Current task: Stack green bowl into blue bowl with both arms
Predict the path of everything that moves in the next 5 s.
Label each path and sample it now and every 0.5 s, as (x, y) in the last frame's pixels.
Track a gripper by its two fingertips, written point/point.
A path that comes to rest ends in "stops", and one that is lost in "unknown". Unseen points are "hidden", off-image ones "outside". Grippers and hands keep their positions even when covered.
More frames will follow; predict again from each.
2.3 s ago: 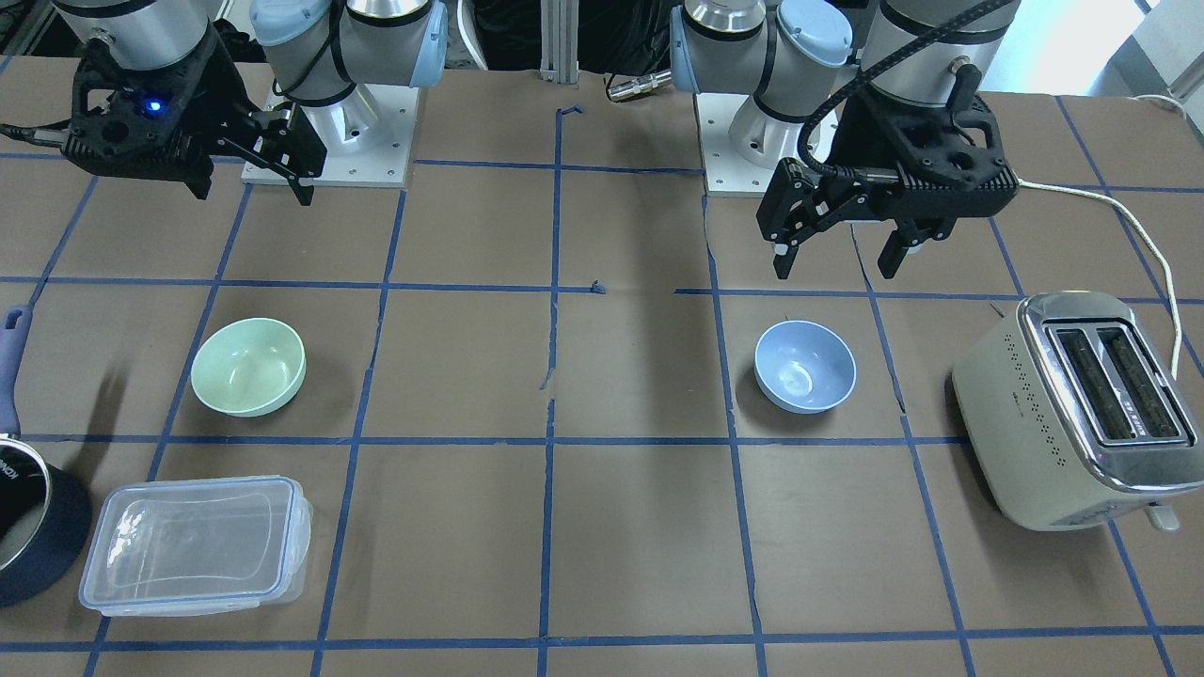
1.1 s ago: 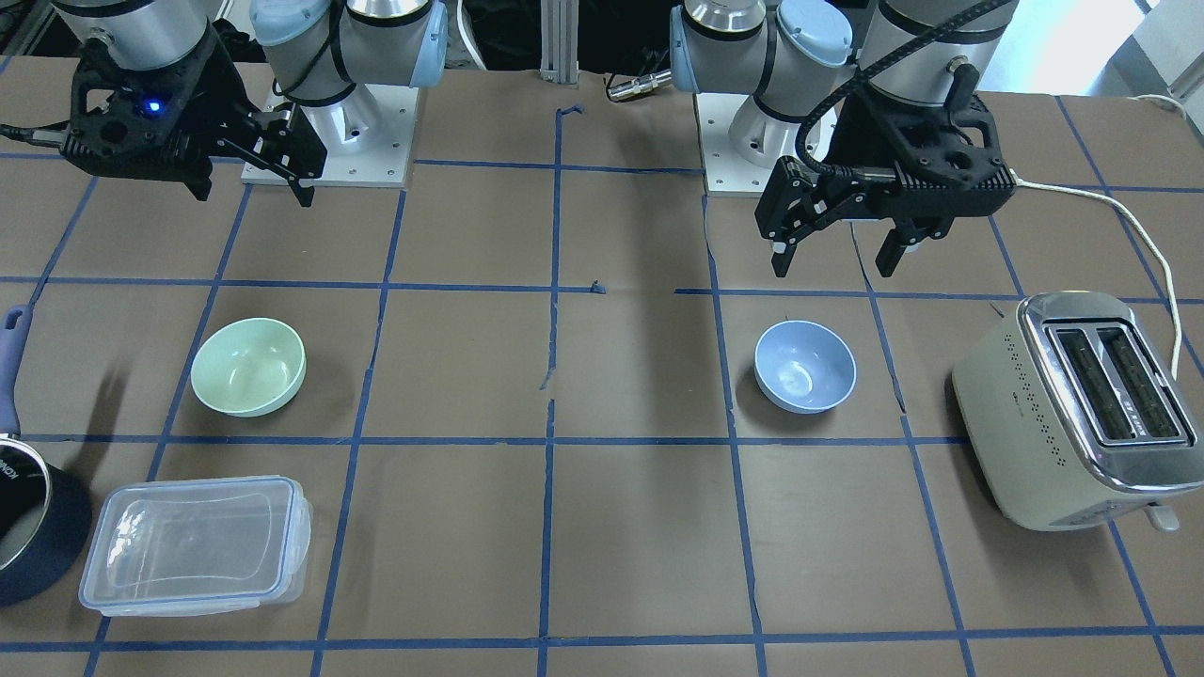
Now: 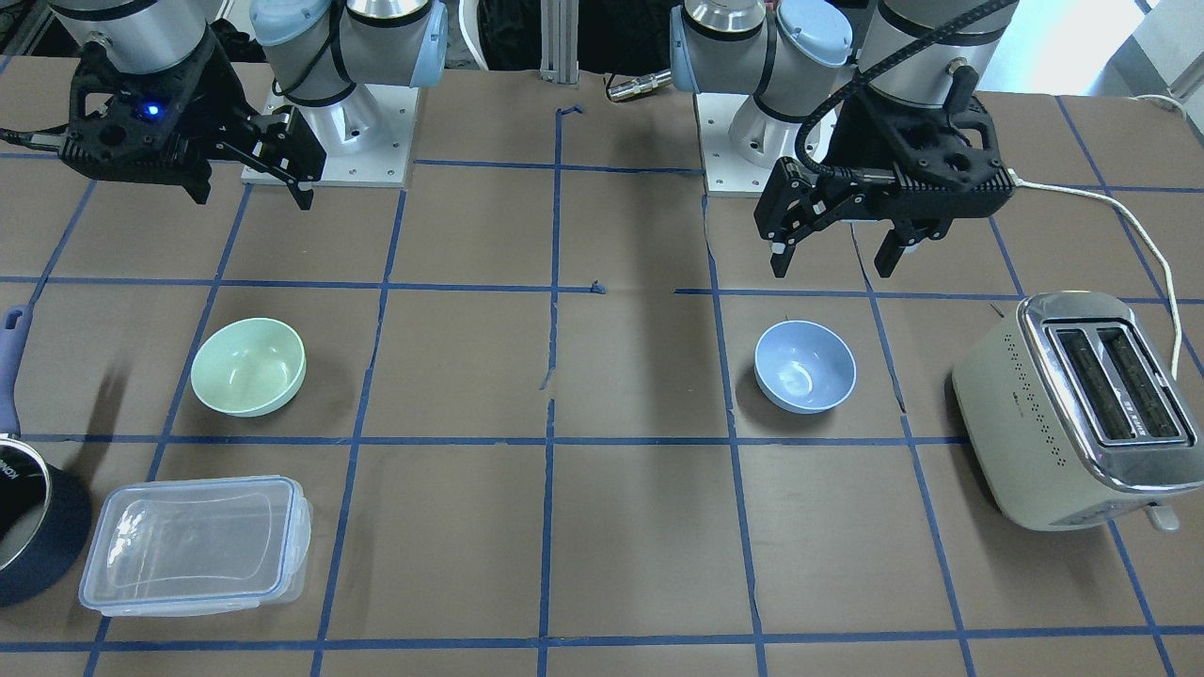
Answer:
robot's left gripper: (880, 266)/(785, 271) (880, 266)/(785, 271) (880, 266)/(785, 271) (880, 265)/(785, 269) (881, 263)/(785, 267) (880, 263)/(785, 267) (879, 262)/(783, 266) (880, 262)/(784, 266) (880, 262)/(784, 266) (881, 263)/(786, 266) (950, 291)/(868, 297)

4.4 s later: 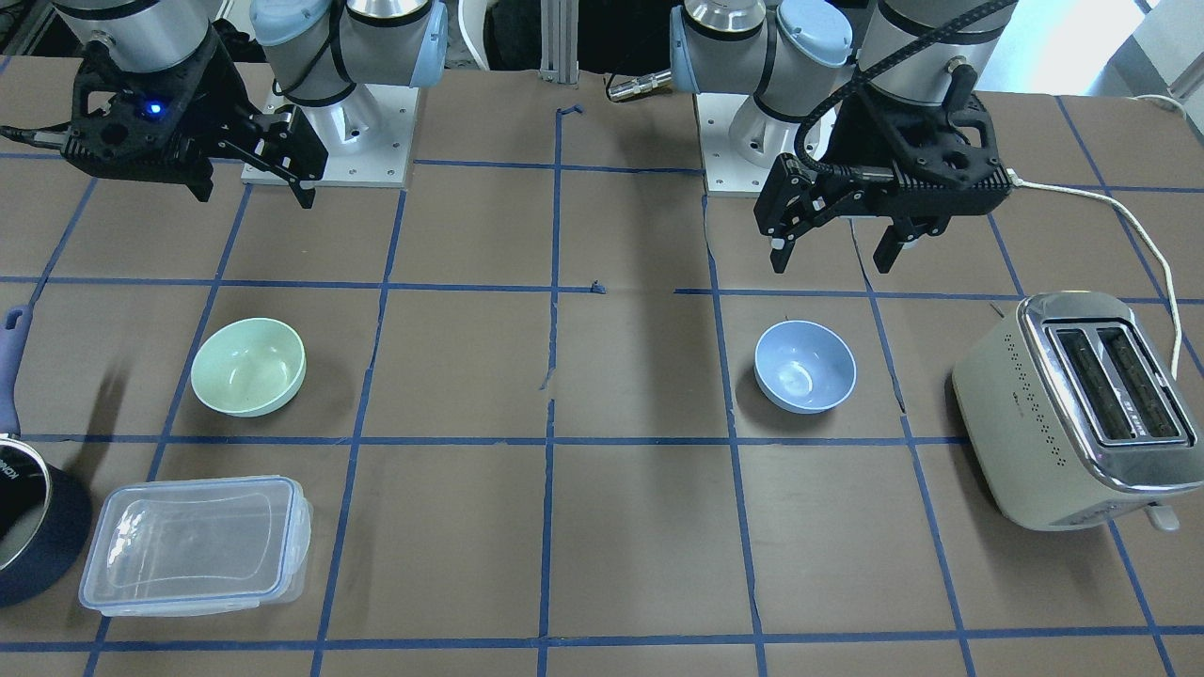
blue bowl: (805, 367) (805, 367) (805, 367) (800, 366) (767, 364) (735, 362) (689, 365) (619, 378) (553, 390) stops
green bowl: (248, 367) (248, 367) (248, 367) (248, 367) (248, 367) (248, 367) (249, 368) (253, 371) (253, 374) (237, 375) (307, 376)
robot's left gripper: (880, 262)/(784, 266) (935, 280)/(848, 285) (935, 345)/(867, 350) (885, 368)/(827, 370) (847, 368)/(831, 369) (811, 361)/(808, 361) (720, 368)/(717, 369) (621, 376)/(618, 377) (599, 378)/(596, 378) (612, 378)/(584, 383) (699, 390)/(633, 398)
robot's right gripper: (306, 201)/(213, 195) (297, 207)/(202, 201) (204, 250)/(112, 238) (160, 323)/(79, 311) (209, 369)/(135, 364) (247, 381)/(180, 378) (259, 377)/(200, 376) (237, 377)/(224, 376) (217, 375)/(213, 375) (191, 376)/(187, 376) (243, 384)/(239, 384)

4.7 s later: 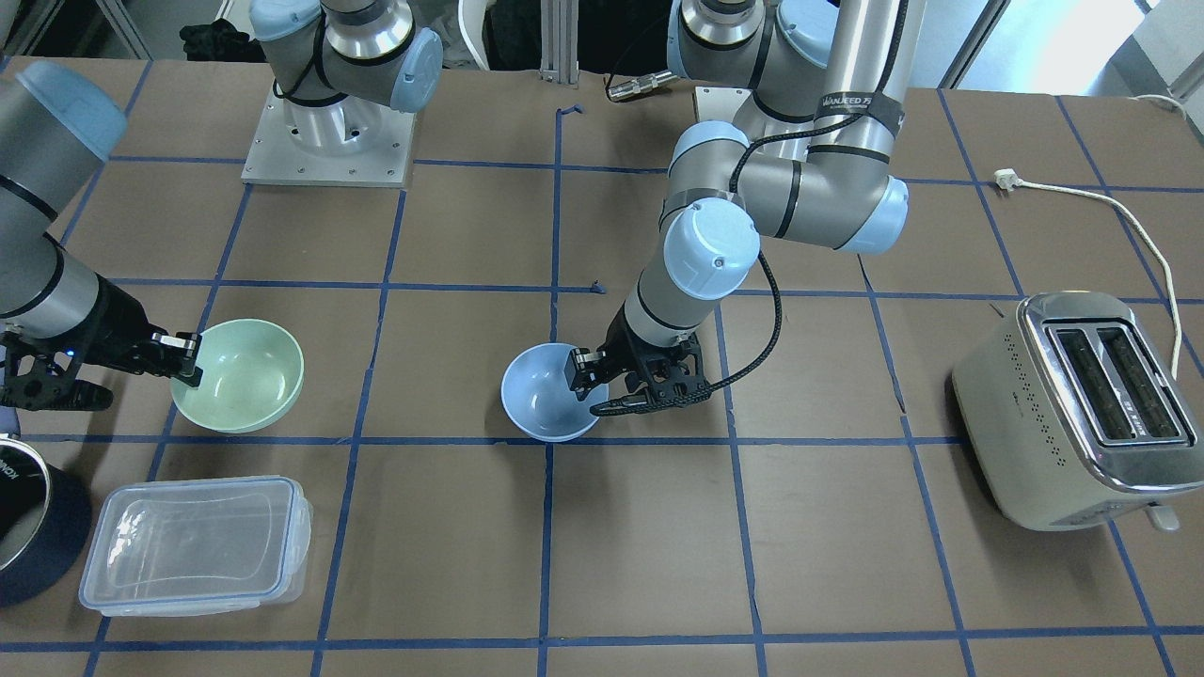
green bowl: (237, 376) (344, 375) (451, 375) (543, 375) (559, 382) stops
robot's left gripper: (627, 380)/(584, 388) (759, 393)/(688, 396) (885, 324)/(794, 317) (882, 279)/(787, 271) (869, 279)/(777, 274) stops
robot's right gripper: (200, 378)/(197, 378) (283, 391)/(279, 391) (408, 383)/(404, 383) (499, 372)/(496, 372) (518, 373)/(513, 373) (532, 379)/(492, 377) (486, 385)/(417, 377) (380, 363)/(302, 345) (330, 289)/(242, 271) (328, 250)/(235, 238) (329, 212)/(235, 205)

